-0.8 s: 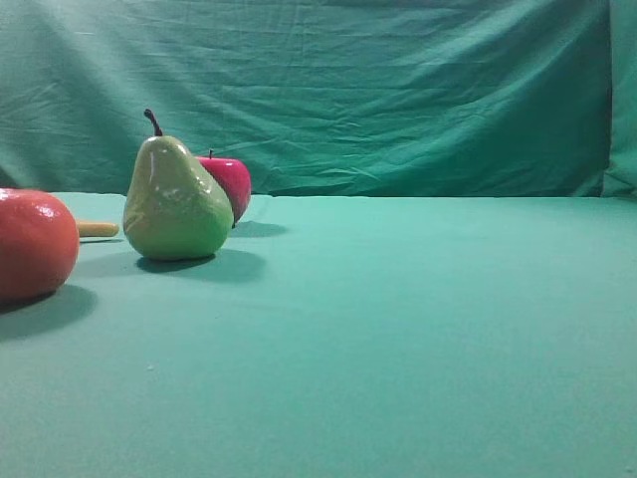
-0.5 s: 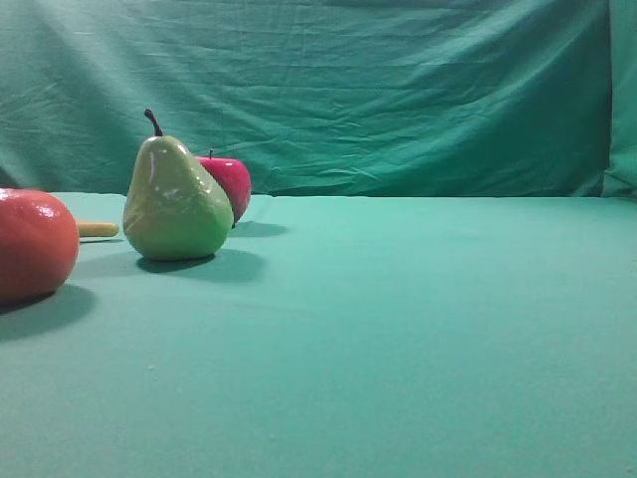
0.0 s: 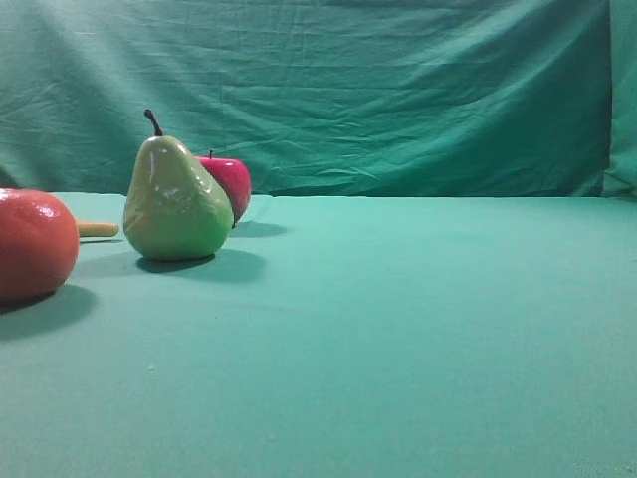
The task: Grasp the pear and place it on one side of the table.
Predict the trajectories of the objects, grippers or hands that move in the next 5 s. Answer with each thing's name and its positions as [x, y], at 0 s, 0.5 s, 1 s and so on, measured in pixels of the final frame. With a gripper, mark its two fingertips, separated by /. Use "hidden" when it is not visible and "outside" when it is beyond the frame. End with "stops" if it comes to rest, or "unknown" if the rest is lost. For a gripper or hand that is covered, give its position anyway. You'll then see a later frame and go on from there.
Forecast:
green pear: [176, 202] [176, 202] [176, 202] [176, 202] [176, 202] [176, 202] [176, 202] [181, 200] [197, 182] [341, 145] [564, 104]
black robot gripper: outside outside outside outside outside outside [143, 66]/[273, 85] [122, 165]/[244, 170] [149, 201]/[255, 194] [293, 165]/[399, 156] [514, 118]/[626, 110]

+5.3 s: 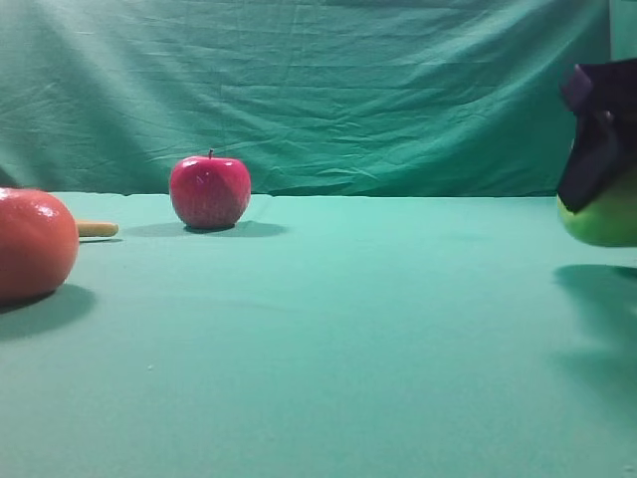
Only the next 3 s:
green pear: [616, 186] [618, 209] stops
black robot gripper: [570, 210]/[635, 203] [566, 221]/[635, 215] [552, 173]/[635, 166] outside outside outside outside

